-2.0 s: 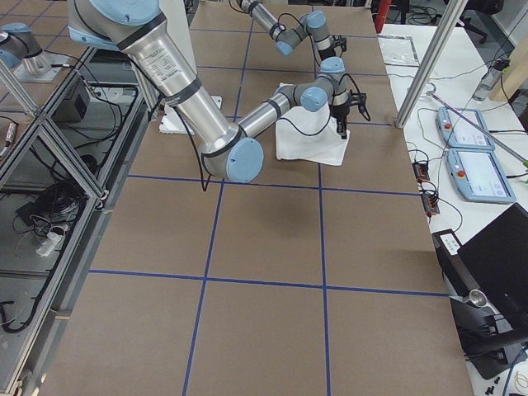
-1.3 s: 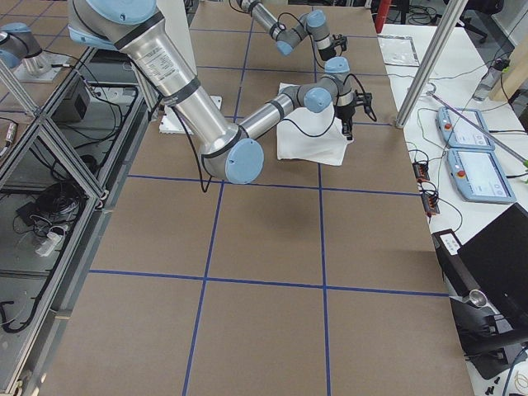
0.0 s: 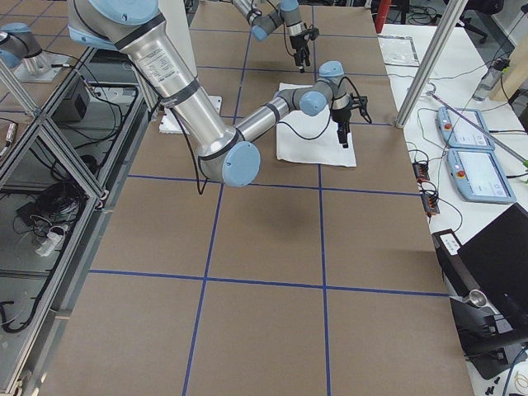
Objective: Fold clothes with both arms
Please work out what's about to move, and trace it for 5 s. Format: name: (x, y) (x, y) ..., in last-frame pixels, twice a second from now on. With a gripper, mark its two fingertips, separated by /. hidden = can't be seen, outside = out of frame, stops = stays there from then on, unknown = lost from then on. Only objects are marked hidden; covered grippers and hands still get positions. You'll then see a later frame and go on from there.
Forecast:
white cloth garment: (314, 125) (314, 125) (314, 125) (314, 122) (314, 118) (314, 113) (320, 107) (327, 102) (334, 96) stops
robot's left gripper: (308, 67)/(303, 74) (285, 80)/(281, 86) (282, 85)/(279, 89) (281, 87)/(280, 89) (281, 87)/(281, 87) (300, 70)/(300, 70) (340, 56)/(340, 57) (358, 59)/(358, 59) (357, 54)/(355, 60) (354, 48)/(350, 59) (353, 47)/(349, 58)
robot's right gripper: (347, 134)/(346, 148) (345, 131)/(343, 145) (344, 130)/(342, 145) (343, 130)/(341, 144) (342, 129)/(340, 144) (338, 127)/(337, 141) (334, 123)/(333, 138) (327, 118)/(326, 132) (319, 106)/(315, 121) (314, 103)/(305, 116) (306, 108)/(297, 120)

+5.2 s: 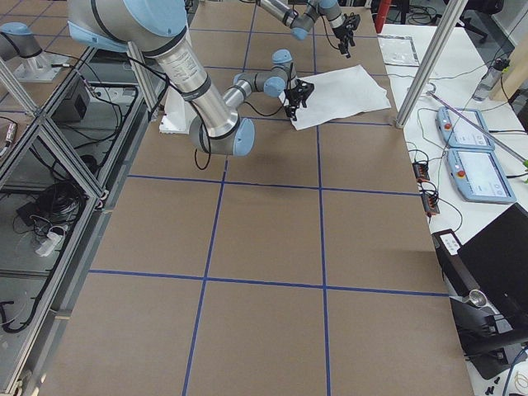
white cloth garment: (334, 96) (334, 96) (334, 96) (334, 96) (333, 97) (330, 100) (327, 103) (318, 106) (308, 109) (298, 112) (298, 112)
robot's left gripper: (353, 47)/(349, 58) (353, 47)/(349, 58) (353, 47)/(348, 58) (352, 47)/(348, 58) (352, 47)/(348, 58) (352, 47)/(348, 58) (351, 49)/(347, 59) (350, 50)/(346, 60) (349, 51)/(345, 61) (341, 52)/(335, 59) (308, 50)/(304, 53)
robot's right gripper: (305, 109)/(296, 121) (302, 110)/(294, 121) (302, 108)/(293, 120) (302, 107)/(294, 117) (301, 109)/(298, 113) (299, 111)/(299, 112) (296, 118)/(295, 119) (271, 121)/(271, 122) (255, 114)/(254, 115) (264, 105)/(260, 113) (269, 103)/(264, 119)

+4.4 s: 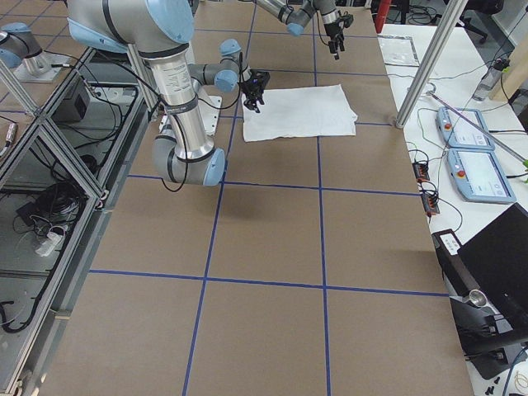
robot's left gripper: (342, 52)/(337, 60) (313, 50)/(308, 53) (270, 62)/(268, 64) (250, 82)/(251, 84) (247, 90)/(248, 93) (246, 93)/(247, 95) (246, 95)/(247, 97) stops
robot's right gripper: (263, 106)/(259, 113) (269, 103)/(264, 118) (265, 106)/(260, 123) (264, 106)/(259, 123) (264, 107)/(259, 124) (264, 107)/(259, 124) (264, 106)/(259, 123) (264, 109)/(259, 125) (264, 110)/(259, 127) (258, 119)/(250, 134) (255, 122)/(246, 135)

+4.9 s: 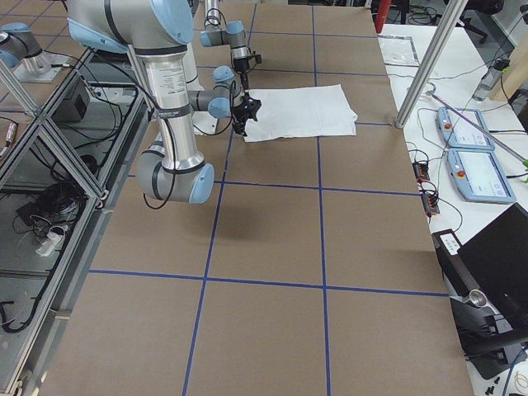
white cloth garment: (298, 112) (298, 112) (298, 112) (298, 112) (299, 112) (298, 111) (296, 110) (292, 110) stops
robot's left gripper: (248, 98)/(248, 98) (248, 98)/(248, 98) (248, 98)/(248, 98) (248, 97)/(248, 97) (248, 97)/(248, 97) (248, 95)/(248, 96) (242, 82)/(242, 82) (235, 67)/(235, 67) (246, 66)/(246, 66) (270, 73)/(270, 73) (288, 78)/(288, 79)
robot's right gripper: (256, 122)/(246, 136) (255, 122)/(245, 135) (256, 120)/(246, 133) (256, 120)/(247, 133) (257, 121)/(251, 130) (257, 123)/(255, 124) (254, 112)/(253, 113) (239, 94)/(238, 95) (250, 92)/(249, 93) (276, 98)/(275, 99) (294, 103)/(294, 104)

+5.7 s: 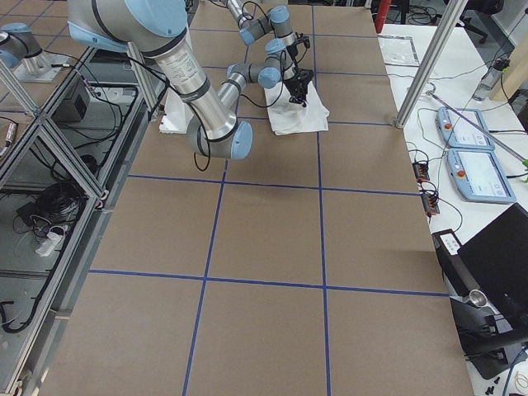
robot's left gripper: (298, 81)/(298, 81) (300, 77)/(300, 80) (305, 66)/(303, 74) stops
robot's right gripper: (306, 106)/(305, 107) (311, 103)/(308, 109) (309, 95)/(303, 109) (305, 101)/(298, 113) (311, 109)/(305, 121) (332, 114)/(328, 127) (332, 109)/(329, 122) (320, 111)/(318, 120) (318, 115)/(317, 121) (322, 117)/(322, 117) (327, 122)/(327, 122)

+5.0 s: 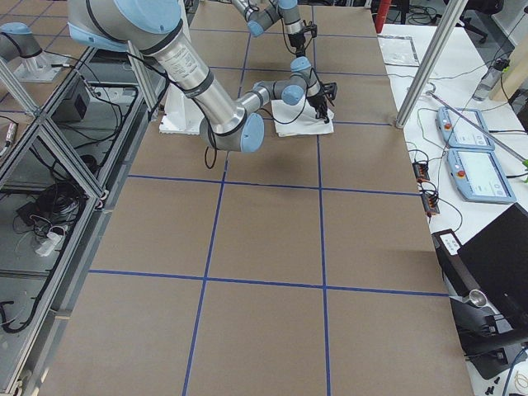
robot's left gripper: (305, 64)/(304, 71) (305, 64)/(304, 71) (305, 64)/(304, 71) (303, 61)/(301, 67) (307, 29)/(301, 36) outside/(305, 1) outside outside stops
robot's right gripper: (327, 122)/(327, 123) (326, 131)/(326, 131) (326, 130)/(326, 133) (336, 122)/(334, 135) (338, 135)/(341, 151) (329, 191)/(337, 213) (289, 253)/(296, 281) (271, 264)/(272, 296) stops

